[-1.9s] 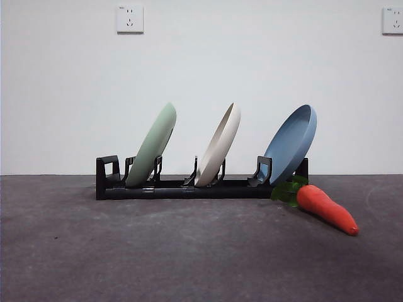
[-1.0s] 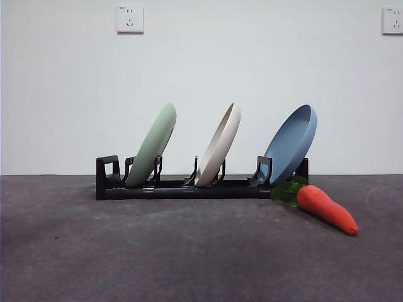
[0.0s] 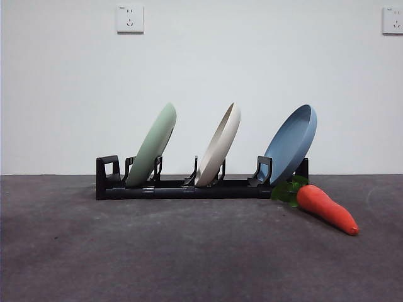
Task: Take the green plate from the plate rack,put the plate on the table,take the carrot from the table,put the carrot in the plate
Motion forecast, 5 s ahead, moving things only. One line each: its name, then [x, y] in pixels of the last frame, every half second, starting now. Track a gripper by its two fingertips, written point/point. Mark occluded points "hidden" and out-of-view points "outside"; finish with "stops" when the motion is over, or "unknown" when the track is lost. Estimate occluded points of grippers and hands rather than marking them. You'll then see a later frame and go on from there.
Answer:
green plate: [151, 145] [151, 145] [151, 145] [151, 145] [151, 145] [154, 122] [135, 54] [153, 105] [182, 190] [192, 216] [193, 219]
left gripper: outside [82, 31]/[117, 1] [134, 83]/[169, 67] [152, 122]/[189, 115] [169, 126]/[174, 126] [167, 99]/[172, 99] outside [188, 145]/[191, 152] [195, 190]/[199, 201] [205, 199]/[225, 216] [211, 189]/[244, 209]

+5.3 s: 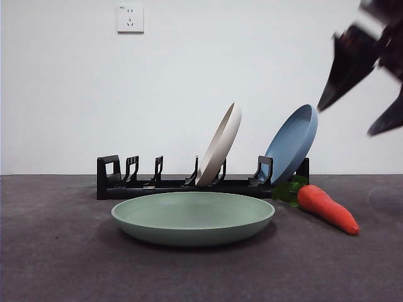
orange carrot with green leaves: [316, 204] [317, 204] [318, 200] [293, 186] [193, 179] [187, 204] stops
right gripper: [319, 110]/[368, 133] [294, 183]/[338, 188] [305, 201]/[327, 195] [279, 186]/[300, 182] [183, 179]/[208, 176] [176, 200]/[212, 200] [245, 65]/[294, 107] [337, 4]/[367, 56] [355, 14]/[360, 25] stops

